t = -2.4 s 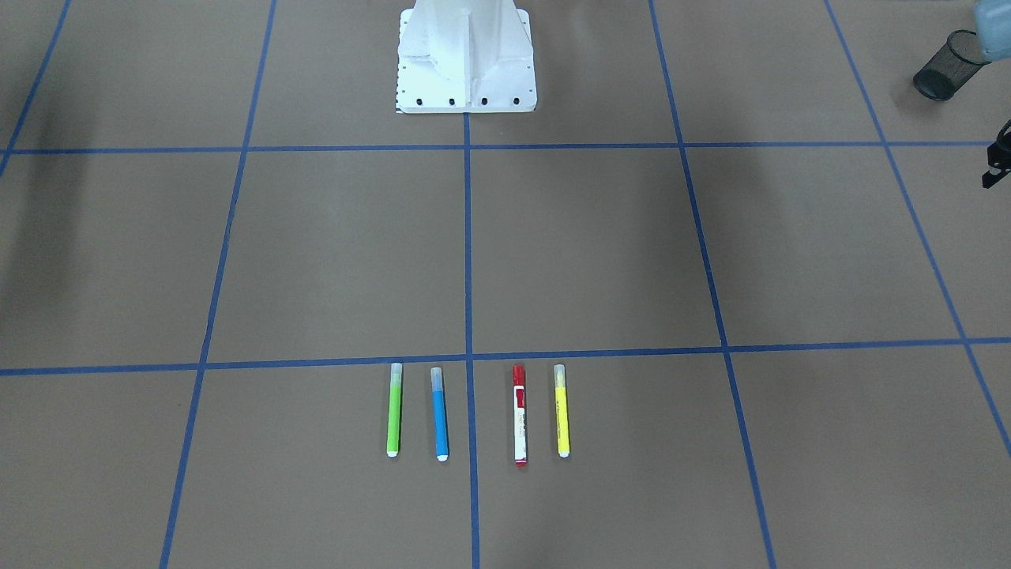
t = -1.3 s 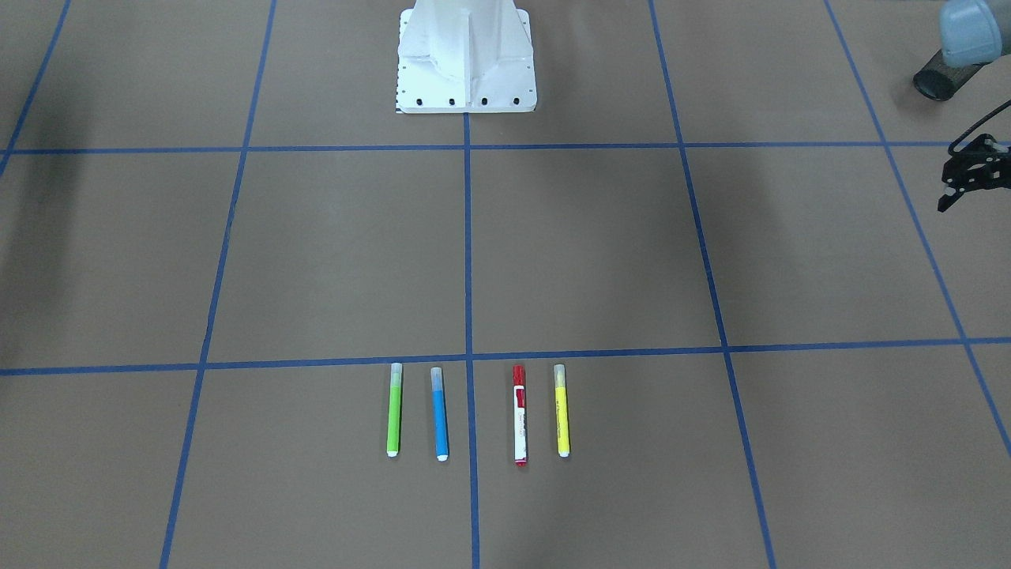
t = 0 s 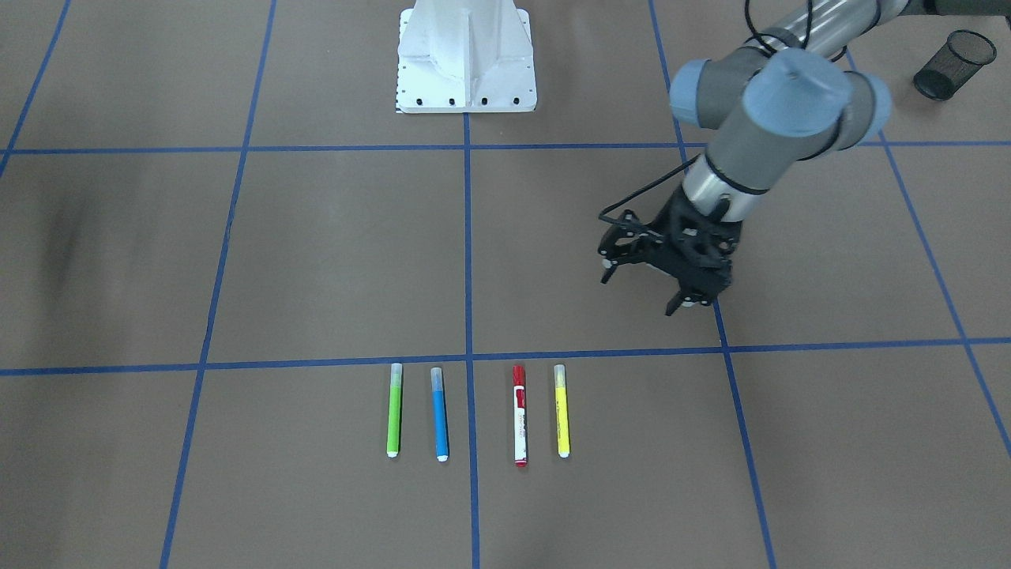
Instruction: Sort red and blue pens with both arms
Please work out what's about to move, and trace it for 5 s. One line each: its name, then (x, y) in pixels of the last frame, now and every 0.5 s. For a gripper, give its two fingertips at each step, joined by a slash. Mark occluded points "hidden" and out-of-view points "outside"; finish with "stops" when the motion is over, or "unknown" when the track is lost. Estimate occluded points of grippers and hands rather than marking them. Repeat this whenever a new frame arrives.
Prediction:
red and white pen: (520, 416) (520, 416) (520, 416) (520, 416) (520, 416) (520, 416) (519, 416) (517, 416) (524, 399) (536, 373) (563, 346)
robot's left gripper: (646, 315)/(587, 285) (598, 331)/(538, 316) (556, 377)/(494, 370) (532, 387)/(475, 381) (523, 392)/(489, 388) (521, 393)/(496, 390) (523, 393)/(499, 389) (523, 392)/(501, 389) (515, 386)/(504, 385) (500, 368)/(489, 366) (555, 316)/(543, 315)
robot's right gripper: outside (42, 322)/outside (48, 322)/outside stops

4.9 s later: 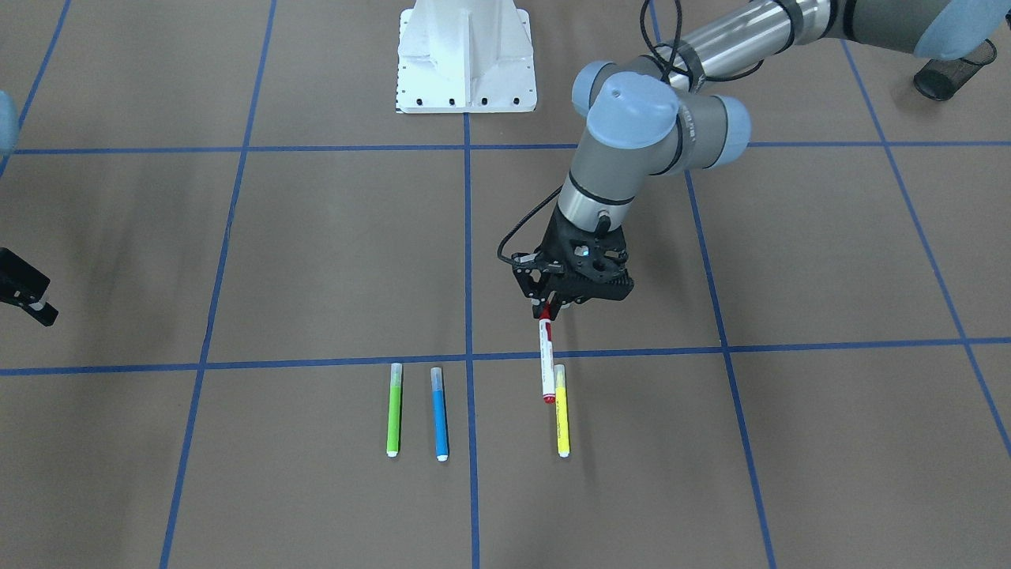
red and white pen: (547, 351) (686, 314) (826, 277) (902, 258) hidden hidden hidden hidden hidden (967, 13) (963, 27)
robot's left gripper: (545, 322)/(533, 321) (657, 263)/(645, 264) (828, 231)/(813, 232) (977, 203)/(959, 203) outside outside outside outside (969, 3)/(972, 5) (933, 9)/(936, 12) (934, 8)/(938, 12)

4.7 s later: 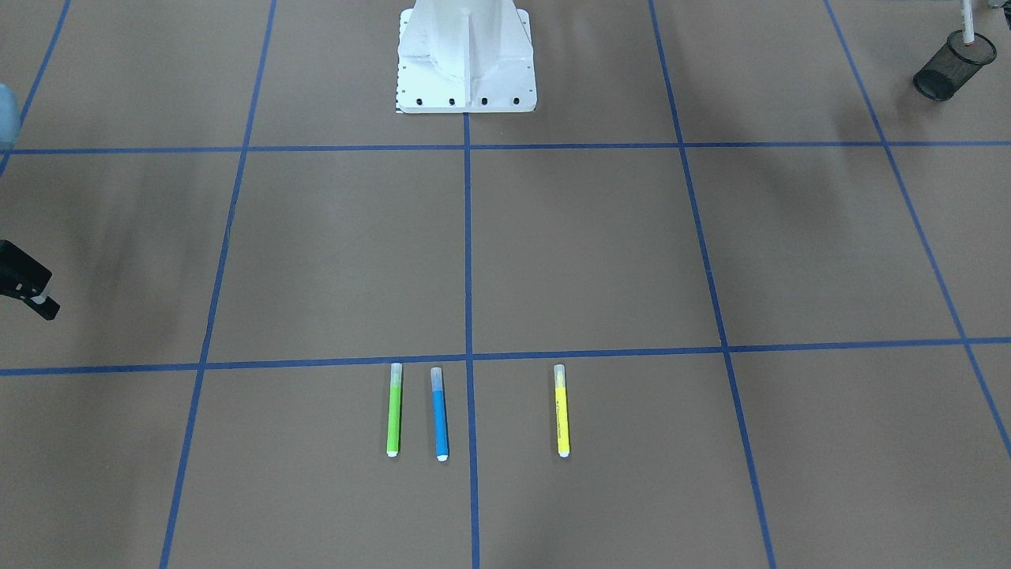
red and white pen: (967, 13) (962, 34) (957, 55) (953, 65) stops
robot's left gripper: (929, 7)/(933, 11) (940, 10)/(944, 13) (941, 17)/(950, 24) (983, 6)/(1002, 20) outside outside outside outside outside stops
robot's right gripper: (54, 318)/outside (57, 317)/outside (59, 318)/outside (61, 318)/outside (63, 319)/outside (58, 322)/outside (56, 326)/outside (147, 331)/(81, 349) (266, 348)/(198, 366) (383, 377)/(316, 383) (437, 393)/(373, 394)

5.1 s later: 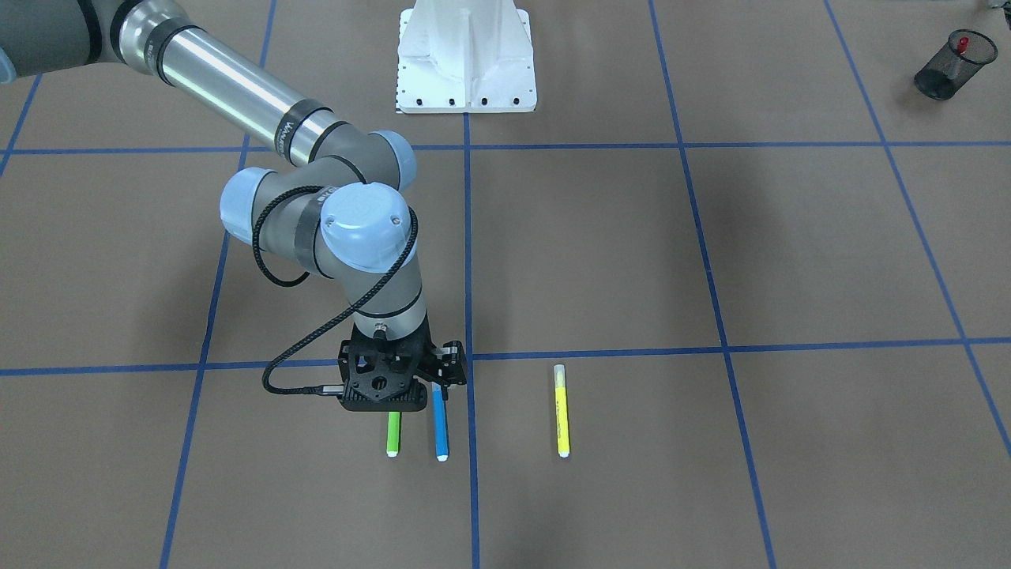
blue pen: (439, 414) (439, 414) (439, 414) (439, 414) (439, 414) (437, 415) (435, 416) (407, 403) (372, 387) (336, 370) hidden
robot's right gripper: (442, 393)/(378, 393) (459, 380)/(412, 380) (456, 375)/(424, 376) (447, 375)/(420, 376) (444, 375)/(422, 376) (445, 374)/(426, 374) (442, 374)/(427, 374) (444, 375)/(433, 375) (453, 367)/(441, 368) (378, 324)/(365, 325) (247, 295)/(234, 296)

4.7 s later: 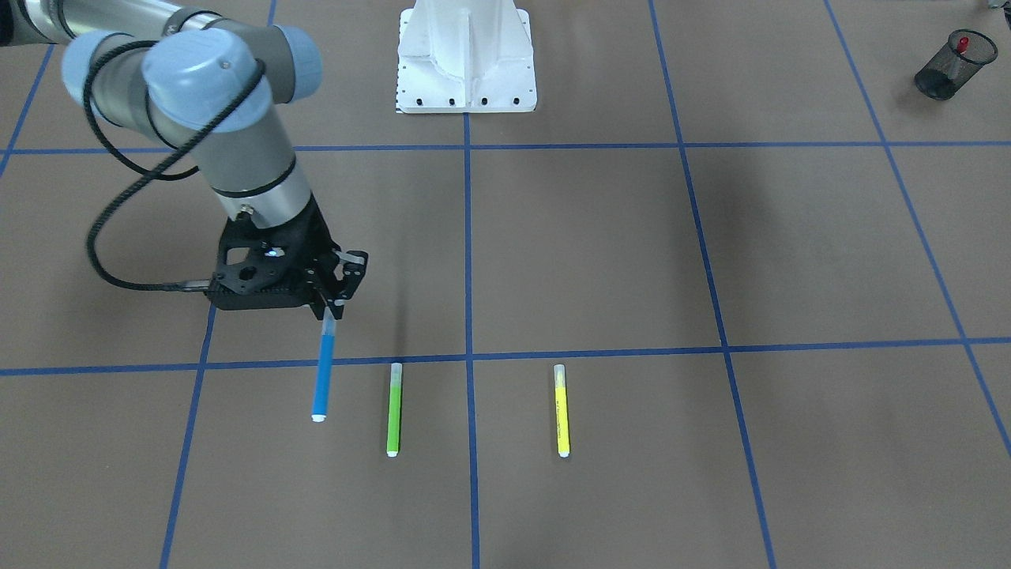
robot's left gripper: outside outside/(1008, 250) outside/(1007, 247) outside/(1003, 242) outside/(1003, 242) outside/(1003, 242) outside/(1001, 241) outside/(999, 238) outside/(1000, 238) outside/(998, 234) outside/(993, 225)
robot's right gripper: (339, 314)/(326, 315) (198, 287)/(185, 288) outside outside outside outside outside outside outside outside outside

